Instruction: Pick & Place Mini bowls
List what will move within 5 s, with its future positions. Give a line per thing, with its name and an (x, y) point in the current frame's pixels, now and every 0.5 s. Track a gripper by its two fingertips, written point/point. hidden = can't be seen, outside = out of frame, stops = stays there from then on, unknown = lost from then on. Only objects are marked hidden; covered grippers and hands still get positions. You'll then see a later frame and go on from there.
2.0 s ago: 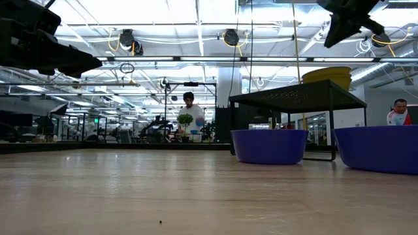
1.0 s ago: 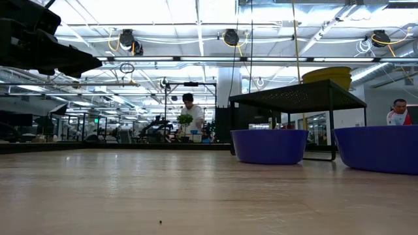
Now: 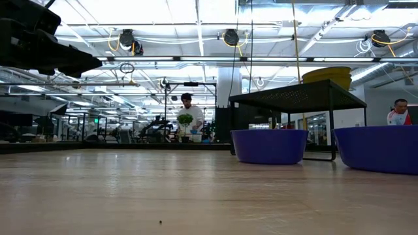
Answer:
purple mini bowl: hidden hidden hidden hidden hidden hidden hidden hidden hidden (405, 77) (366, 64)
right gripper: outside outside outside outside outside outside outside outside outside (406, 88)/(413, 88) (353, 59)/(359, 59)

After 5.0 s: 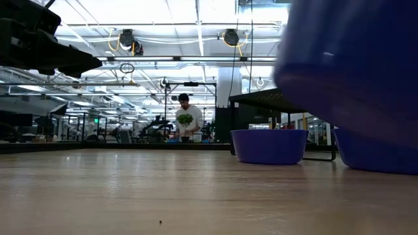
purple mini bowl: (366, 64) (248, 40) (181, 13) (182, 21) (228, 24) (271, 48) (287, 74) (289, 78) stops
right gripper: (353, 59)/(359, 59) (263, 31)/(266, 33) (187, 12)/(189, 14) (193, 25)/(195, 27) (239, 27)/(242, 29) (283, 48)/(286, 49) (299, 74)/(303, 75) (301, 80)/(308, 80) (298, 72)/(307, 74) outside outside

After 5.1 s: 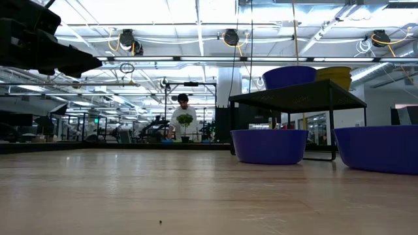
right gripper: outside outside (415, 101)/(417, 104) (404, 135)/(417, 137) (400, 149)/(417, 151) (400, 150)/(417, 151) (399, 155)/(416, 156) (402, 153)/(416, 154) (407, 149)/(417, 150) (412, 144)/(417, 146) (413, 144)/(417, 145)

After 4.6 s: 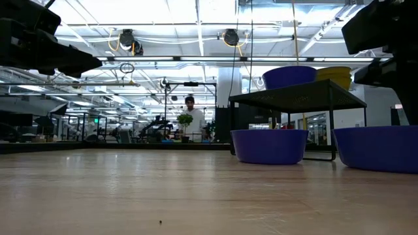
purple mini bowl: (381, 149) (381, 149) (381, 149) (384, 146) (368, 116) (309, 31) (269, 13) (282, 44) (286, 57) (288, 59) (290, 61)
right gripper: (413, 144)/(417, 145) (413, 144)/(417, 145) (414, 143)/(417, 145) (416, 138)/(417, 139) (414, 121)/(417, 121) outside outside (284, 31)/(283, 29) (286, 47)/(284, 45) stops

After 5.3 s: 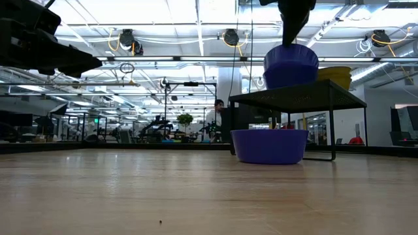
purple mini bowl: (291, 62) (291, 63) (291, 65) (291, 68) (291, 76) stops
purple mini bowl: (269, 146) (269, 146) (269, 146) (269, 146) (269, 146) (269, 146) (269, 146) (269, 146) (269, 146) (291, 147) (328, 148)
right gripper: (287, 49)/(285, 46) (286, 47)/(284, 45) (285, 44)/(282, 44) (290, 55)/(288, 54) (281, 48)/(278, 48) (252, 25)/(249, 24) outside outside (292, 129)/(312, 134) (313, 137)/(336, 140) (351, 147)/(376, 150)

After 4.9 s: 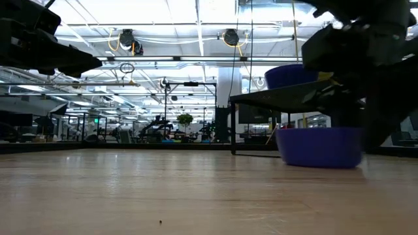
purple mini bowl: (320, 148) (346, 147) (339, 116) (325, 76) (314, 47) (306, 33) (299, 37) (291, 51) (293, 59) (296, 65) (295, 71)
right gripper: (341, 146)/(367, 148) (378, 148)/(390, 151) (370, 110)/(377, 112) (351, 71)/(356, 72) (330, 44)/(333, 43) (308, 30)/(309, 29) (293, 34)/(293, 33) (284, 49)/(283, 48) (287, 59)/(286, 57) (290, 63)/(289, 62) (289, 60)/(286, 61)

